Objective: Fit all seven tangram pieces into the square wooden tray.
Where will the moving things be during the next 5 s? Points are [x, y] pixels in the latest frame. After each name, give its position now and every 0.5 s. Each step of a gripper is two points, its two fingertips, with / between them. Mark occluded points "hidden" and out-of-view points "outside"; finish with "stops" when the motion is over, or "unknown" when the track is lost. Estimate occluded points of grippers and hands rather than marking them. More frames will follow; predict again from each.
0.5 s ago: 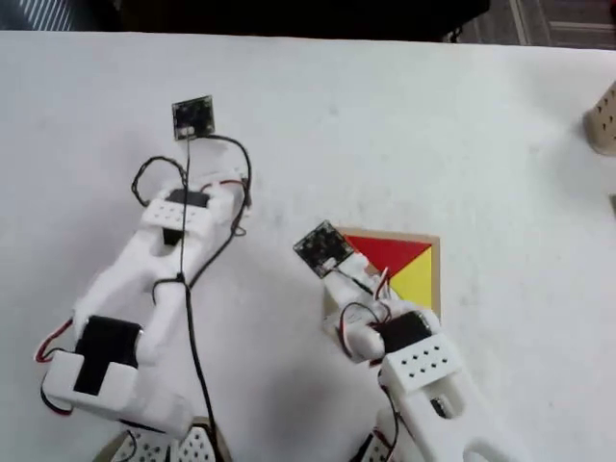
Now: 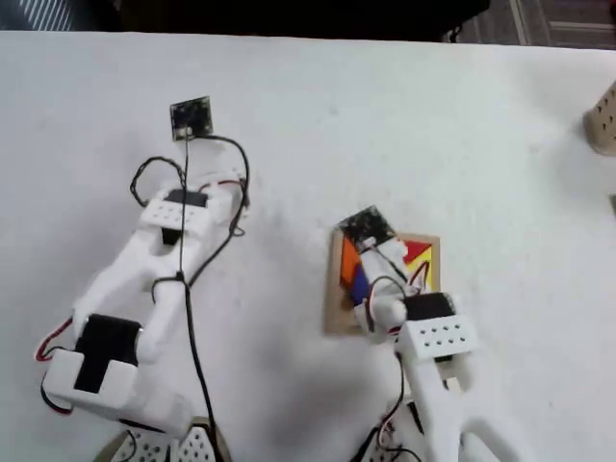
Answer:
dark blue triangle piece: [368, 291] [368, 291] [368, 291] [360, 297] [353, 308] stops
left gripper: [214, 187]/[223, 185] [210, 186]/[220, 184] [207, 186]/[217, 184] [206, 186]/[216, 184] [206, 186]/[216, 184] [205, 185]/[215, 183] [196, 190]/[205, 189] [168, 226]/[178, 226] [157, 273]/[167, 274] [153, 286]/[163, 287] [155, 291]/[165, 292]
right gripper: [373, 281]/[382, 276] [379, 276]/[388, 272] [385, 271]/[393, 268] [376, 277]/[384, 273] [365, 287]/[373, 282] [368, 287]/[377, 282] [395, 271]/[405, 268] [386, 275]/[396, 272] [370, 294]/[378, 289] [367, 301]/[375, 296] [367, 301]/[375, 296]

